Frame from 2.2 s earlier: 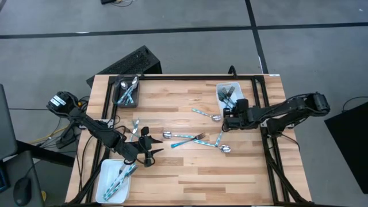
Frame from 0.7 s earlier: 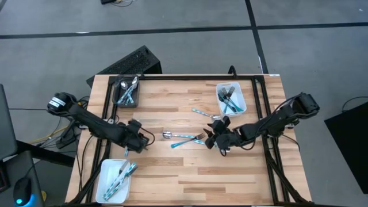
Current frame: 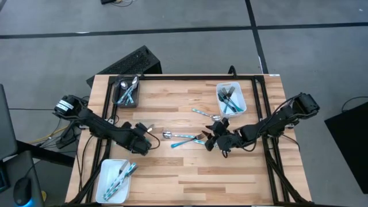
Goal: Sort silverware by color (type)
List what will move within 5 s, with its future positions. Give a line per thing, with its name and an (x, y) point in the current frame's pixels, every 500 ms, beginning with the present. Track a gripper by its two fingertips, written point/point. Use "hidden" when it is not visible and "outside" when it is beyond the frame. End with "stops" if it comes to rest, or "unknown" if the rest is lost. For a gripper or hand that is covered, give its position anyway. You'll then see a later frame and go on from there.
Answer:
teal-handled fork: (141, 135) (155, 137) (169, 139) (186, 140) (216, 130) (229, 111) (232, 99) (229, 101) stops
robot's left gripper: (142, 134)/(142, 134) (170, 146)/(170, 146) (174, 145)/(174, 145) (174, 145)/(174, 145) (171, 137)/(172, 139) (168, 135)/(169, 138) (168, 133)/(169, 136) (175, 138)/(176, 141) (175, 136)/(176, 140) (157, 128)/(158, 132) (149, 121)/(150, 124)
robot's right gripper: (202, 130)/(206, 126) (194, 137)/(196, 131) (184, 149)/(185, 139) (183, 142)/(183, 141) (210, 115)/(210, 114) (230, 104)/(230, 104) (235, 103)/(242, 101) (223, 116)/(232, 111) (211, 136)/(216, 128) (210, 136)/(215, 128) (217, 133)/(225, 128)

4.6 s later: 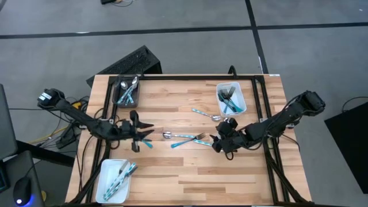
robot's right gripper: (210, 135)/(216, 127) (220, 133)/(228, 128) (218, 135)/(226, 131) (217, 135)/(226, 131) stops

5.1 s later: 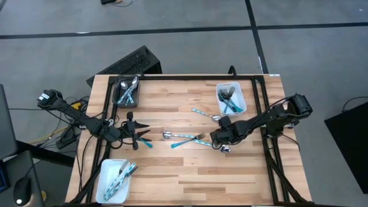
spoon with blue patterned handle: (222, 132) (222, 117) (214, 109) (200, 120) (191, 133) (191, 124) (190, 124) (177, 112) (141, 89) (130, 90) (129, 92)
spoon with blue patterned handle: (207, 114) (196, 118) (192, 119) stops
robot's left gripper: (150, 127)/(150, 130) (150, 127)/(150, 130) (150, 127)/(150, 130) (150, 115)/(151, 118) (166, 124)/(167, 131) (176, 118)/(179, 127) (179, 116)/(181, 118) (169, 108)/(169, 108) (134, 83)/(134, 83) (129, 82)/(129, 82) (121, 76)/(124, 78)
robot's right gripper: (218, 132)/(225, 130) (218, 125)/(218, 125) (210, 109)/(211, 108) (199, 116)/(199, 115) (188, 135)/(188, 134) (189, 122)/(189, 121) (189, 123)/(190, 122) (189, 125)/(191, 121) (186, 126)/(190, 120) (186, 121)/(189, 116) (190, 122)/(194, 117)

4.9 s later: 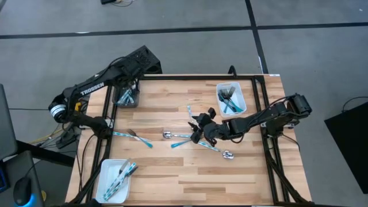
teal-handled fork: (189, 140) (189, 140) (189, 140) (189, 140) (189, 140) (189, 140) (188, 141) (188, 140) (186, 140) (180, 136) (180, 132)
robot's left gripper: (125, 79)/(126, 81) (133, 85)/(136, 89) (151, 121)/(153, 126) (148, 123)/(150, 127) (153, 126)/(155, 130) (160, 129)/(161, 133) (163, 129)/(164, 133) (163, 129)/(164, 133) (165, 127)/(167, 132) (177, 134)/(177, 139) (179, 134)/(179, 135)
robot's right gripper: (188, 122)/(192, 117) (192, 123)/(196, 118) (192, 132)/(195, 127) (198, 124)/(201, 122) (204, 133)/(207, 129) (204, 137)/(208, 133) (203, 135)/(205, 133) (201, 137)/(205, 134) (199, 136)/(199, 136) (192, 131)/(192, 130) (189, 131)/(190, 130)

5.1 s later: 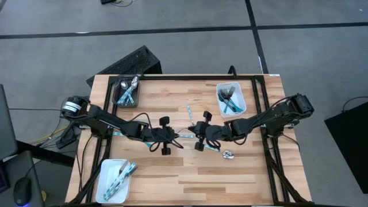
teal-handled fork: (181, 131) (169, 122) (166, 132) (166, 147) (166, 161) (165, 166) (165, 167) (165, 167) (165, 166) stops
robot's left gripper: (179, 134)/(179, 134) (172, 126)/(172, 126) (172, 131)/(172, 131) (177, 141)/(177, 141) (177, 138)/(177, 138) (171, 151)/(171, 151) (164, 159)/(164, 159) (168, 161)/(164, 164) (168, 159)/(167, 160) (170, 159)/(165, 162) (166, 160)/(165, 161)
robot's right gripper: (188, 131)/(189, 130) (194, 124)/(198, 117) (183, 133)/(185, 126) (169, 138)/(169, 131) (169, 135)/(171, 127) (179, 144)/(181, 137) (183, 137)/(186, 131) (193, 135)/(196, 129) (193, 135)/(197, 128) (195, 136)/(199, 129) (196, 136)/(199, 130)

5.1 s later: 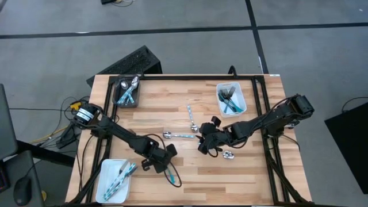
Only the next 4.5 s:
teal-handled fork: (167, 164) (173, 147) (178, 144) (184, 139) (205, 119) (226, 99) stops
teal-handled fork: (140, 138) (140, 138) (140, 138) (140, 138) (140, 138) (140, 138) (140, 138) (140, 138) (147, 133) (161, 132)
knife with blue patterned handle: (132, 137) (132, 137) (132, 137) (132, 137) (132, 137) (132, 137) hidden hidden (137, 147) (137, 147)
robot's left gripper: (166, 160)/(165, 160) (172, 143)/(172, 143) (176, 139)/(176, 139) (179, 138)/(178, 138) (165, 130)/(165, 135) (150, 126)/(152, 130) (146, 133)/(147, 137) (139, 134)/(139, 138) (142, 134)/(142, 134) (163, 133)/(163, 133)
robot's right gripper: (196, 136)/(199, 130) (185, 152)/(186, 146) (178, 147)/(180, 141) (181, 141)/(181, 140) (203, 108)/(203, 108) (225, 100)/(226, 100) (222, 101)/(227, 98) (211, 111)/(216, 105) (211, 114)/(216, 108) (195, 132)/(198, 125)

